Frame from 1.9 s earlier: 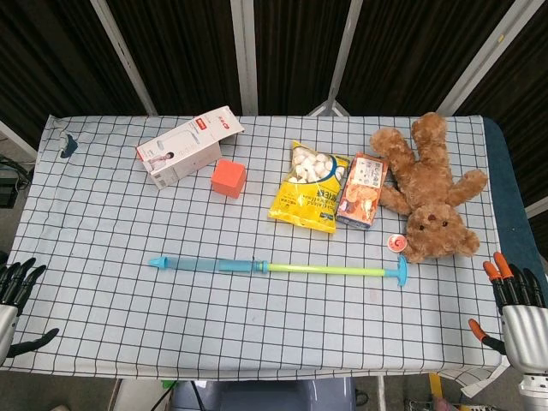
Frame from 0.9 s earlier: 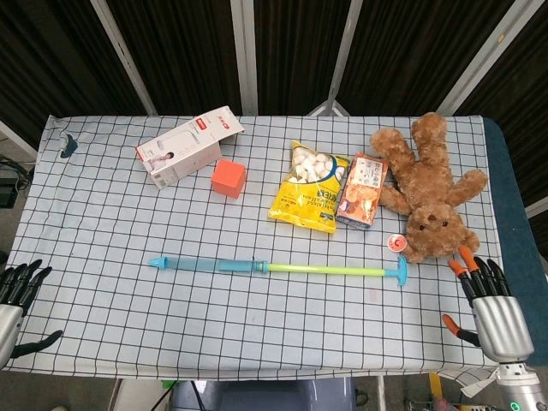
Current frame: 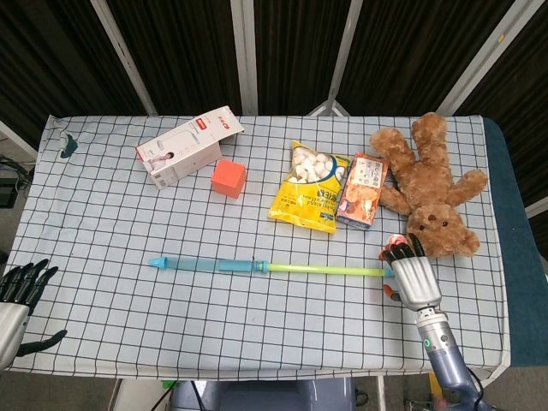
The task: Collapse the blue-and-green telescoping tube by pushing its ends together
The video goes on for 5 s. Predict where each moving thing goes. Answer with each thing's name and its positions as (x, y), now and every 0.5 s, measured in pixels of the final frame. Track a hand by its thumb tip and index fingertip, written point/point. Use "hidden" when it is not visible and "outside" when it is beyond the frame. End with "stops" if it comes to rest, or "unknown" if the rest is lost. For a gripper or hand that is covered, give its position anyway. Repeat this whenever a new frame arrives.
left robot hand: (66, 331)/(57, 268) (66, 331)/(57, 267) (67, 331)/(58, 267) (67, 331)/(59, 268) (68, 331)/(59, 268) (68, 331)/(58, 267) (71, 326)/(62, 262) (83, 297)/(80, 247) (107, 273)/(105, 239) (138, 265)/(138, 240) (158, 266)/(159, 244)
right robot hand: (385, 286)/(381, 257) (380, 282)/(378, 261) (383, 276)/(381, 262) (386, 277)/(385, 264) (389, 279)/(388, 265) (390, 280)/(389, 267) (383, 283)/(381, 270) (384, 279)/(383, 267) (388, 277)/(387, 265) stops

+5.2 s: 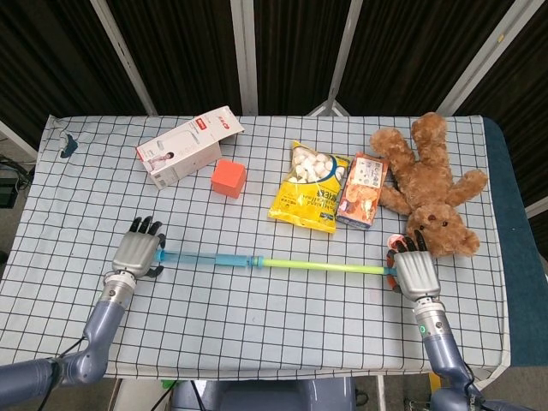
blue-and-green telescoping tube: (276, 264) (276, 264) (276, 265) (275, 267) (270, 270) (264, 270) (262, 273) (257, 277) (248, 281) stops
left robot hand: (162, 267)/(163, 246) (164, 266)/(163, 249) (163, 265)/(161, 250) (169, 268)/(168, 254) (176, 271)/(176, 255) (183, 272)/(183, 257) (193, 276)/(193, 260) (198, 278)/(197, 261) (197, 281)/(199, 258) (190, 283)/(197, 233) (152, 294)/(158, 235)
right robot hand: (390, 276)/(389, 264) (390, 276)/(389, 264) (389, 277)/(388, 265) (382, 278)/(381, 266) (367, 281)/(366, 269) (351, 279)/(351, 268) (337, 284)/(336, 272) (325, 287)/(324, 275) (314, 292)/(313, 279) (338, 277)/(330, 235) (387, 292)/(386, 236)

